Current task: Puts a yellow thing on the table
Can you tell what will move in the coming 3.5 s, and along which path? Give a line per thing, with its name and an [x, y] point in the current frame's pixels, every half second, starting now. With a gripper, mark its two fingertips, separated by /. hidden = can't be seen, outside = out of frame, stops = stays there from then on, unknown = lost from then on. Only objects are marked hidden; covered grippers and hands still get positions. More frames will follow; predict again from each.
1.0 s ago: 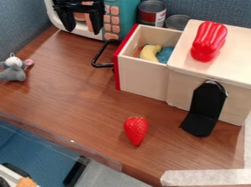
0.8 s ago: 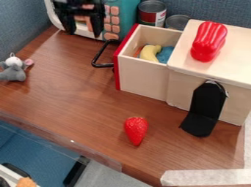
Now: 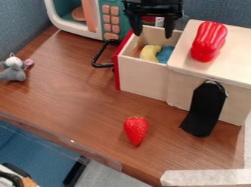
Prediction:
yellow toy banana: [150, 57] [150, 57] [150, 57] [154, 58] [138, 58] [103, 63] [86, 81] [77, 98]
black robot gripper: [138, 36]/[168, 38] [136, 50]/[166, 52] [137, 58]/[167, 59] [143, 59]/[162, 59] [127, 58]/[146, 59] [91, 61]/[110, 63] [75, 79]/[93, 81] [65, 97]/[82, 99]

